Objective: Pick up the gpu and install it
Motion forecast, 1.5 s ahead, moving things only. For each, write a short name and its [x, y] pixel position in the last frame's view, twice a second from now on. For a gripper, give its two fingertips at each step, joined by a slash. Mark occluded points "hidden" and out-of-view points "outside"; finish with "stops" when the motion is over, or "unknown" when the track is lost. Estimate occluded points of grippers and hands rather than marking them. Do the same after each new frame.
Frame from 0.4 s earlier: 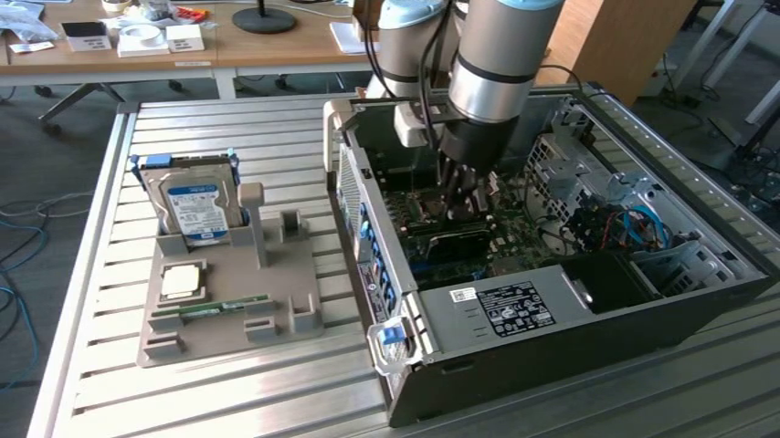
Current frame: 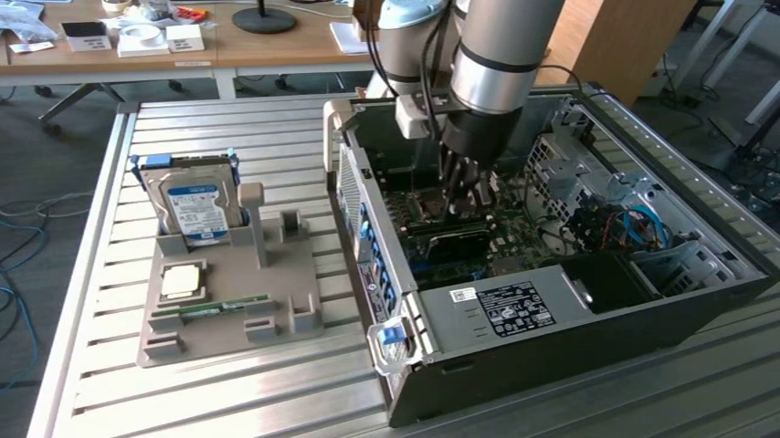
gripper: [449, 217]/[449, 217] [452, 209]/[452, 209] [455, 199]/[455, 200] [457, 191]/[457, 191]

